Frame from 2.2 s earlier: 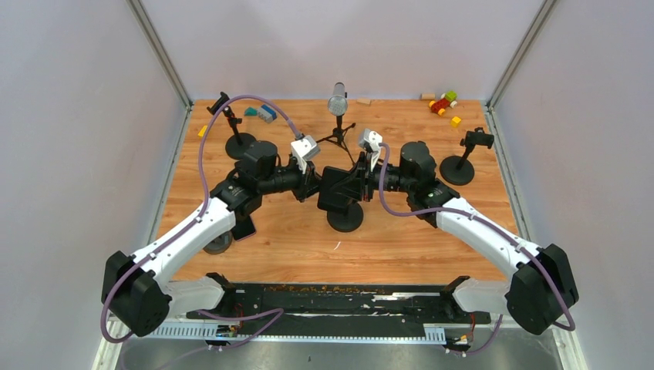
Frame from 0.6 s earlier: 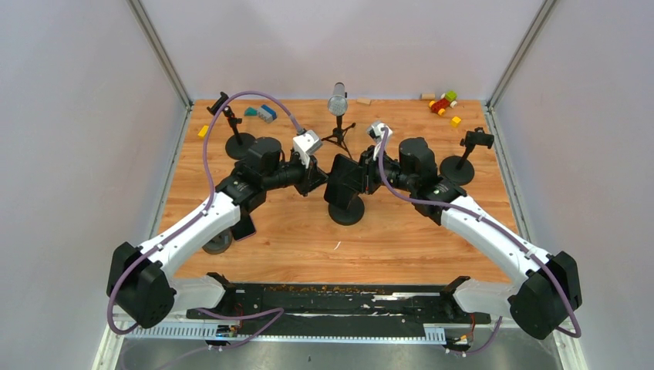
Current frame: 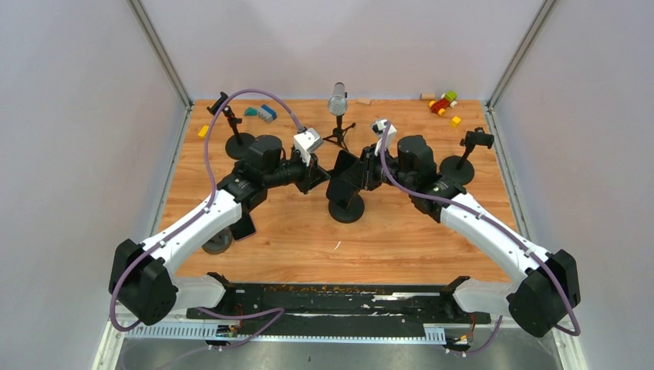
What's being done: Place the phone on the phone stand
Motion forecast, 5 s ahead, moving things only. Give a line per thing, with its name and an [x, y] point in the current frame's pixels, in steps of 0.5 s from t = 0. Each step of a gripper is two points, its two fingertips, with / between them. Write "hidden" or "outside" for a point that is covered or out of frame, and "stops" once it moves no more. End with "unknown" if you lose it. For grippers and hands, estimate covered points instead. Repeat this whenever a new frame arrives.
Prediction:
left gripper: [332, 174]/[330, 179] [333, 173]/[331, 178] [332, 175]/[330, 181] [332, 178]/[329, 186] [327, 179]/[333, 196] [326, 176]/[333, 198] [327, 171]/[334, 192] stops
right gripper: [345, 171]/[344, 180] [345, 170]/[344, 179] [345, 169]/[344, 178] [346, 168]/[345, 177] [349, 166]/[346, 177] [354, 163]/[345, 179] [360, 163]/[344, 183] [363, 167]/[345, 187] stops

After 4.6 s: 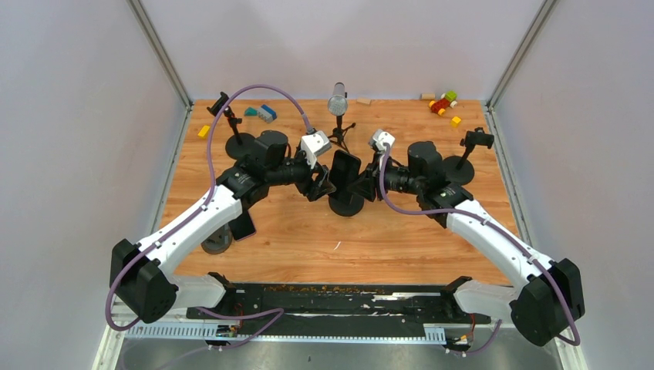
black smartphone: [344, 174] [343, 174] [344, 174] [346, 175] [346, 175] [349, 174] [366, 151] [378, 121] [378, 105] stops
black round-base phone stand: [345, 192] [345, 192] [345, 192] [345, 192] [345, 192] [348, 192] [364, 175] [375, 149] [376, 130] [380, 126] [380, 126]
left gripper: [329, 170]/[335, 190] [329, 170]/[335, 190] [329, 170]/[335, 190] [328, 170]/[335, 190] [324, 170]/[333, 190] [318, 171]/[329, 191] stops
right gripper: [364, 170]/[346, 188] [362, 169]/[346, 187] [362, 169]/[347, 187] [362, 167]/[346, 188] [355, 160]/[341, 178] [354, 161]/[344, 174] [371, 140]/[362, 151] [382, 112]/[374, 121] [382, 95]/[374, 104] [388, 90]/[380, 100] [389, 89]/[381, 100]

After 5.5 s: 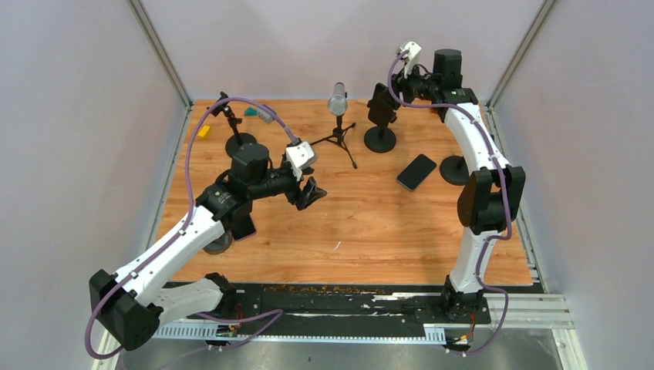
black round-base phone stand: [464, 157] [464, 157] [464, 157] [464, 157] [464, 157] [464, 157] [462, 158] [453, 158] [414, 174] [356, 208] [346, 213]
left gripper: [314, 170]/[327, 193] [311, 167]/[325, 192] [306, 163]/[323, 189] [302, 163]/[323, 189] [299, 163]/[320, 189] [298, 165]/[319, 190] [298, 165]/[319, 190] [298, 165]/[318, 190] [299, 169]/[319, 193] [302, 176]/[321, 200] [306, 182]/[321, 206]
right gripper: [392, 82]/[382, 98] [414, 85]/[395, 104] [455, 101]/[439, 115] [481, 116]/[468, 141] [479, 127]/[466, 141] [473, 133]/[467, 140] [473, 135]/[468, 141] [467, 132]/[463, 138] [431, 144]/[427, 152] [372, 175]/[368, 183] [360, 183]/[356, 189]

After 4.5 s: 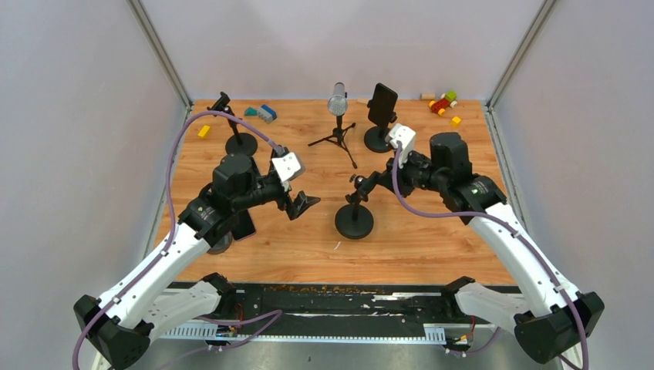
black round-base phone stand: [357, 207] [347, 213] [336, 218] stops
black smartphone: [416, 172] [416, 172] [416, 172] [416, 172] [416, 172] [416, 172] [416, 172] [416, 172] [427, 176] [437, 181] [438, 182]
left gripper: [301, 176]/[321, 199] [306, 182]/[321, 206] [310, 188]/[322, 212] [309, 187]/[322, 212] [306, 183]/[321, 209] [304, 180]/[319, 207] [303, 176]/[318, 206] stops
right gripper: [373, 175]/[369, 182] [361, 182]/[357, 189] [349, 189]/[345, 196] [369, 172]/[358, 190] [407, 146]/[400, 168] [395, 162]/[408, 165] [398, 167]/[415, 173] [400, 174]/[420, 179] [413, 182]/[434, 182] [425, 189]/[449, 184] [427, 183]/[450, 178]

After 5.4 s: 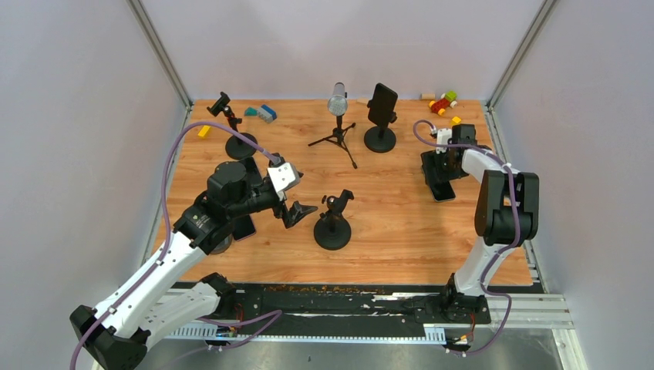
black smartphone: [438, 182] [438, 182] [438, 182] [438, 183] [435, 186] [434, 183] [431, 187] [422, 182] [400, 178] [376, 174] [366, 176]
left gripper: [302, 175]/[318, 208] [301, 174]/[317, 207] [301, 174]/[316, 208] [302, 175]/[317, 208] [301, 175]/[316, 208] [300, 175]/[316, 208] [302, 175]/[317, 208] [306, 176]/[321, 207] [313, 167]/[328, 196] [324, 165]/[340, 189] [337, 167]/[348, 182]
right gripper: [427, 183]/[450, 178] [426, 184]/[450, 179] [426, 186]/[450, 180] [426, 187]/[449, 181] [426, 191]/[447, 183] [426, 189]/[446, 181] [424, 193]/[442, 184] [416, 189]/[434, 180] [394, 187]/[412, 177] [374, 185]/[390, 174] [364, 188]/[378, 176]

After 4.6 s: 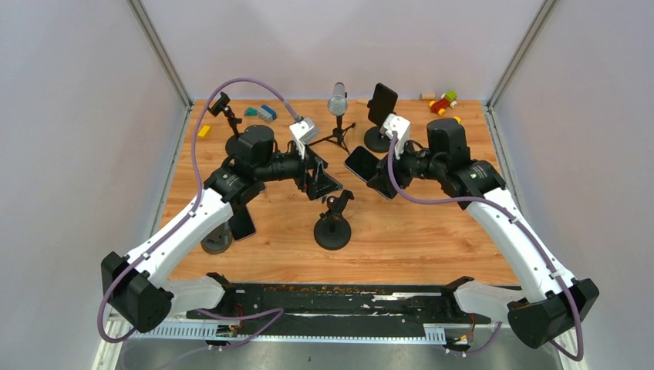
black smartphone: [371, 173] [364, 177] [358, 180] [356, 180] [353, 180] [350, 178] [346, 179] [344, 178] [342, 178] [341, 180] [338, 189]
left gripper: [327, 165]/[343, 187] [340, 167]/[349, 180] [348, 171]/[352, 177] [347, 173]/[350, 178] [346, 175]/[347, 180] [339, 176]/[340, 180] [335, 178]/[335, 182] [332, 177]/[332, 182] [330, 179]/[331, 183] [328, 180]/[329, 185] [320, 186]/[322, 197]
right gripper: [370, 185]/[385, 174] [362, 190]/[375, 176] [357, 192]/[369, 177] [359, 190]/[371, 175] [360, 188]/[373, 173] [367, 183]/[380, 156] [361, 192]/[369, 168] [358, 194]/[366, 174] [357, 189]/[362, 179] [355, 190]/[360, 184] [351, 199]/[356, 191]

